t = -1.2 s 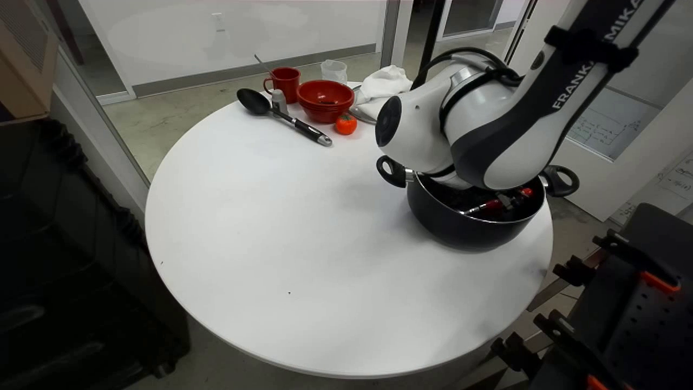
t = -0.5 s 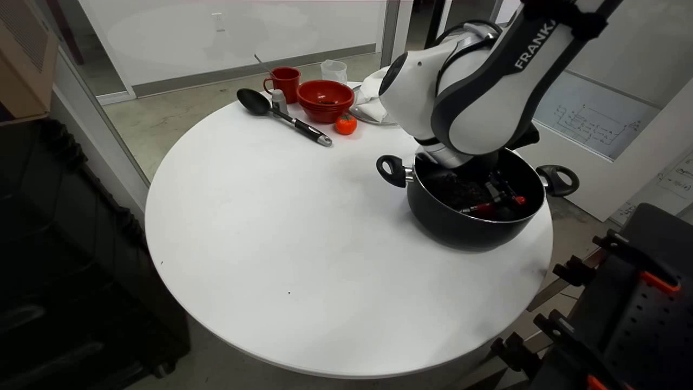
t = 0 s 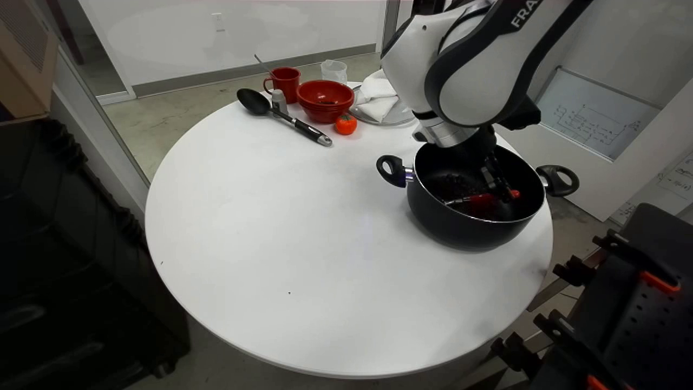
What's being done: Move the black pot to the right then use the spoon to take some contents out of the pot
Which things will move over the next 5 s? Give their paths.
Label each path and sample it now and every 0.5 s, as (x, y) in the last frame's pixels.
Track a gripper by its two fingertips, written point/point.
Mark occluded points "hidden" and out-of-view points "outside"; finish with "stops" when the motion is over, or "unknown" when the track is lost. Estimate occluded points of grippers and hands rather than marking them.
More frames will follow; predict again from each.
red-handled spoon: (472, 199) (474, 190) (476, 180) (470, 169) (463, 162) (460, 157) (456, 143) (450, 124) (445, 105) (445, 91) (447, 92)
gripper: (507, 192)/(509, 198) (513, 184)/(516, 191) (516, 174)/(518, 180) (510, 163)/(511, 169) (503, 159)/(504, 165) (501, 156)/(502, 162) (500, 144)/(500, 150) (492, 126)/(492, 132) (484, 110)/(482, 115) (481, 97)/(478, 101) (483, 96)/(480, 100)

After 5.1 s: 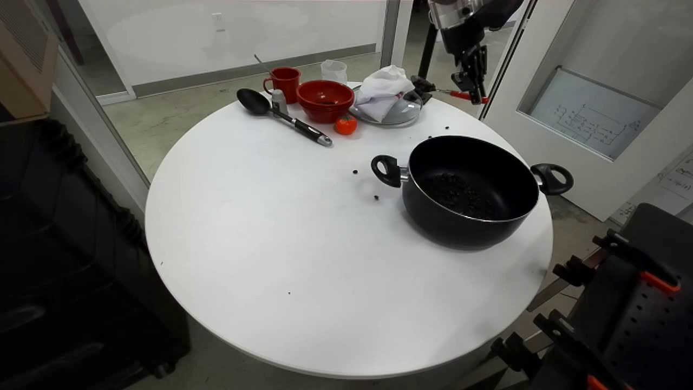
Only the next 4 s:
red-handled spoon: (447, 92) (451, 111) (459, 126) (464, 136) stops
gripper: (483, 98)/(480, 102) (484, 116)/(481, 121) (491, 131)/(488, 136) (495, 141)/(493, 146) (497, 143)/(495, 147) (497, 141)/(494, 149) (497, 134)/(489, 152) (490, 119)/(487, 133) (488, 91)/(487, 93)

